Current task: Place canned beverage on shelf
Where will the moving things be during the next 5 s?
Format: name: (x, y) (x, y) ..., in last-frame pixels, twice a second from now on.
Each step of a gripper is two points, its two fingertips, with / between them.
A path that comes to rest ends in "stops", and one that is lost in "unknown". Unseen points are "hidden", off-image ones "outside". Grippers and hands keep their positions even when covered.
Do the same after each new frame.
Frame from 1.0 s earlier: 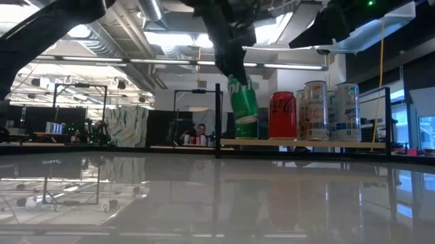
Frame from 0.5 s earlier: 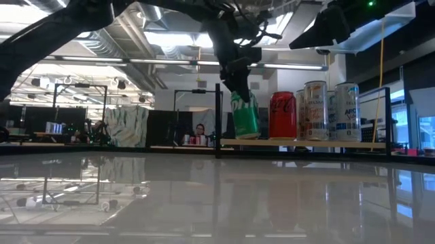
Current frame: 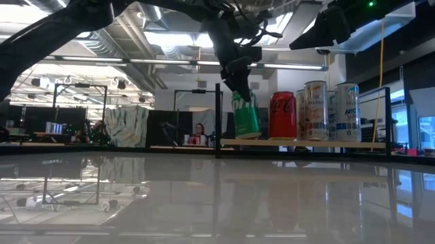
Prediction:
robot's left gripper: (244, 100)/(248, 100) (244, 98)/(250, 99) (244, 68)/(251, 68) (204, 74)/(208, 70) (168, 51)/(164, 28) (146, 69)/(142, 57) (142, 57)/(141, 55) (138, 54)/(137, 52) (115, 62)/(115, 62) (109, 66)/(109, 66) (109, 66)/(109, 65)
robot's right gripper: (290, 47)/(295, 44) (290, 47)/(295, 44) (289, 45)/(292, 45) (294, 40)/(288, 44) (291, 32)/(286, 40) (304, 62)/(299, 69) (340, 59)/(340, 59) (354, 54)/(354, 54) (359, 57)/(359, 57) (359, 63)/(359, 63) (366, 75)/(366, 75)

